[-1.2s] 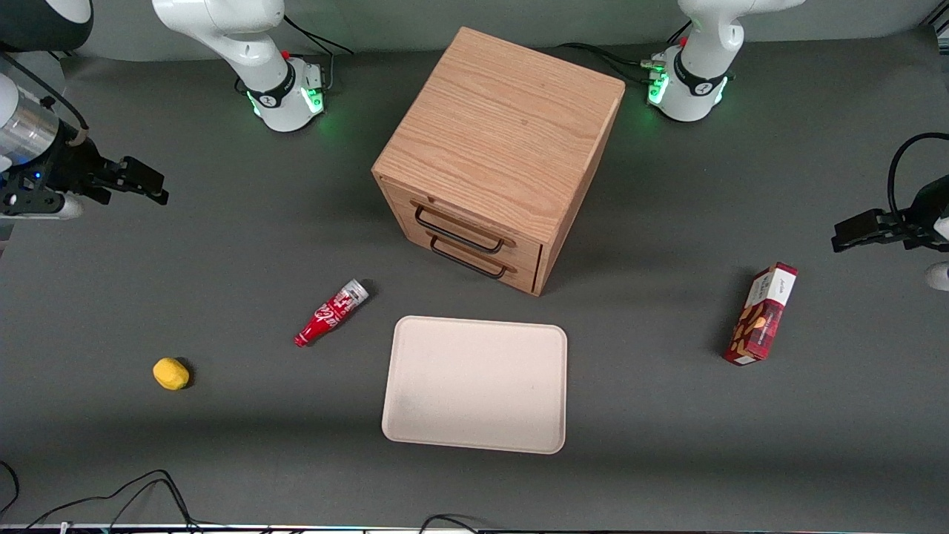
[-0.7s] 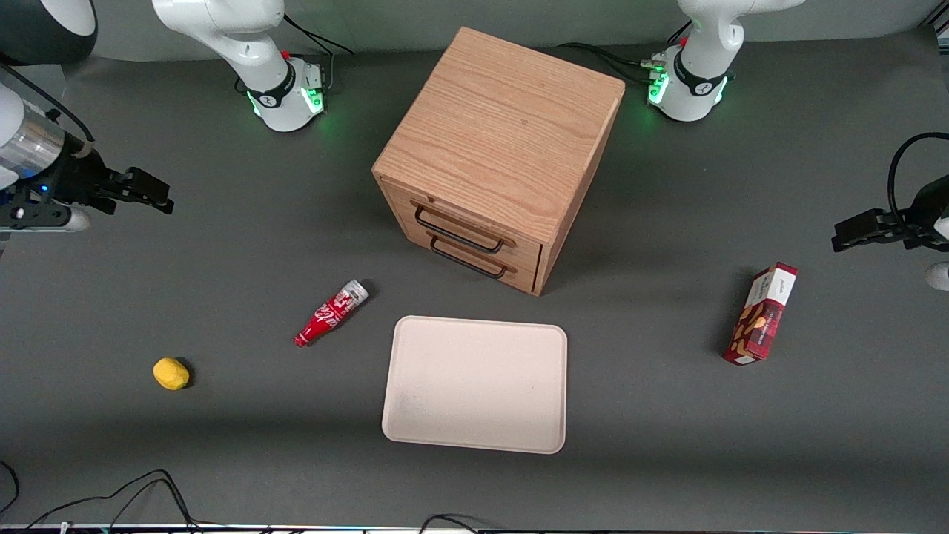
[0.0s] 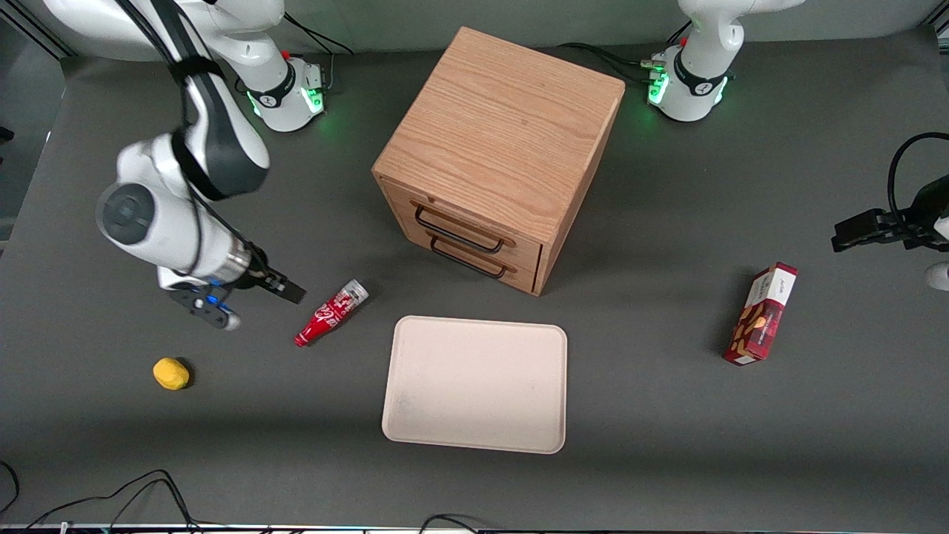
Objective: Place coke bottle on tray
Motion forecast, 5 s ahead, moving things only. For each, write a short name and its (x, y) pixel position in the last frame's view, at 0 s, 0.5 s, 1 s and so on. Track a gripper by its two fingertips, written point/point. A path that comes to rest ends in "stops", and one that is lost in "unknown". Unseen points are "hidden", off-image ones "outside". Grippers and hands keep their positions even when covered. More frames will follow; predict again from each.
red coke bottle: (332, 313) (332, 313) (332, 313) (332, 313) (326, 316) (309, 324) (301, 342) (358, 367) (396, 384) (406, 387) (411, 389)
gripper: (265, 274)/(301, 295) (315, 287)/(341, 314) (325, 294)/(349, 321) (329, 299)/(348, 322) (333, 306)/(346, 320) (306, 314)/(322, 330) (275, 328)/(299, 340) (361, 366)/(387, 369) (397, 376)/(420, 376) (402, 383)/(426, 383) (372, 390)/(412, 392)

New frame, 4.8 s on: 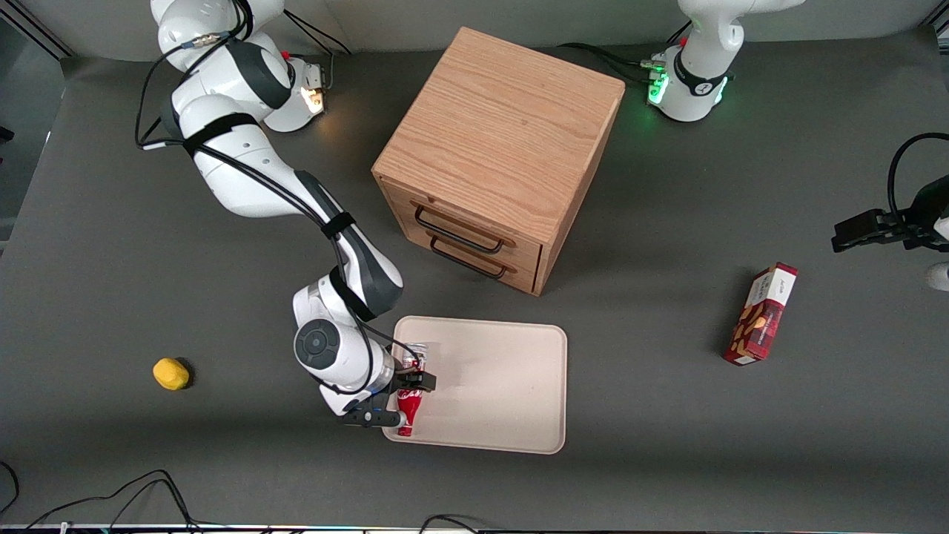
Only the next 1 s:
gripper: (389, 387)/(428, 388) (284, 374)/(332, 371) (171, 316)/(225, 314)

